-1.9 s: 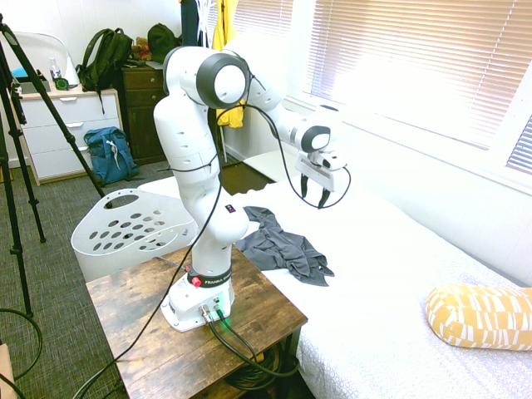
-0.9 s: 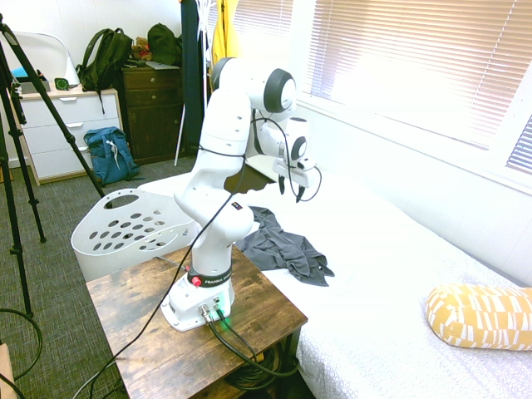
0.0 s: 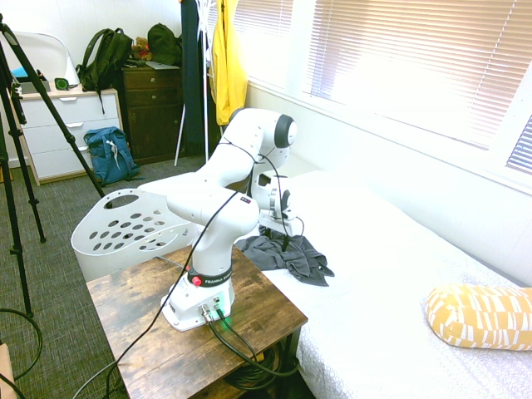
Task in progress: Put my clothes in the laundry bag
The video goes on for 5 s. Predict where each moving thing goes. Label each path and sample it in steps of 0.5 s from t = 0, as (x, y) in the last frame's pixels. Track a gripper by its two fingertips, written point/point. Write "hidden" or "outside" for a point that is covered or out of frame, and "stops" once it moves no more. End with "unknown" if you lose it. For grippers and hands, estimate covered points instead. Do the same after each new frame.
dark grey shirt: (281, 249) (281, 251) (281, 251) (281, 249) (280, 248) (240, 218) (200, 189) (161, 165) (132, 204) (126, 216) hidden
gripper: (284, 249)/(271, 243) (276, 250)/(263, 244) (271, 249)/(263, 244) (269, 247)/(266, 245) (276, 236)/(274, 235) (292, 177)/(290, 177) (232, 113)/(230, 112) (156, 119)/(153, 119) (122, 177)/(119, 177) (122, 193)/(120, 193) (127, 190)/(117, 190)

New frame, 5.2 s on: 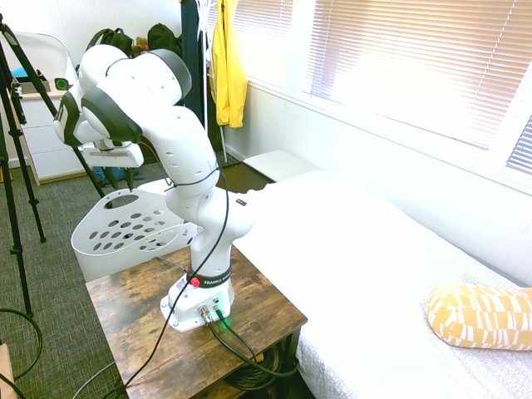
gripper: (136, 184)/(125, 183) (189, 163)/(173, 159) (212, 179)/(199, 174) (207, 201)/(196, 194) (214, 209)/(204, 203) (213, 212)/(203, 206) (206, 212)/(200, 208) (203, 210)/(201, 208) (201, 191)/(201, 191) (156, 189)/(156, 189) (155, 195)/(153, 194)

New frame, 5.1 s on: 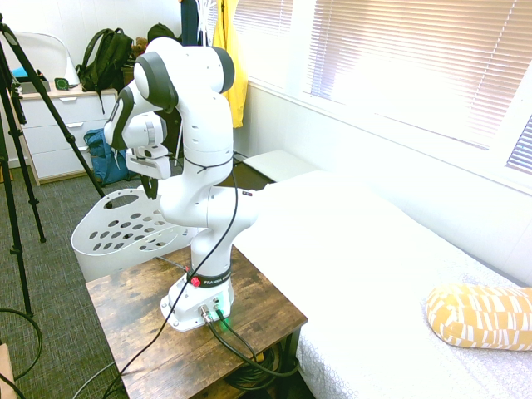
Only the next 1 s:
gripper: (156, 195)/(153, 194) (226, 169)/(219, 166) (316, 187)/(304, 182)

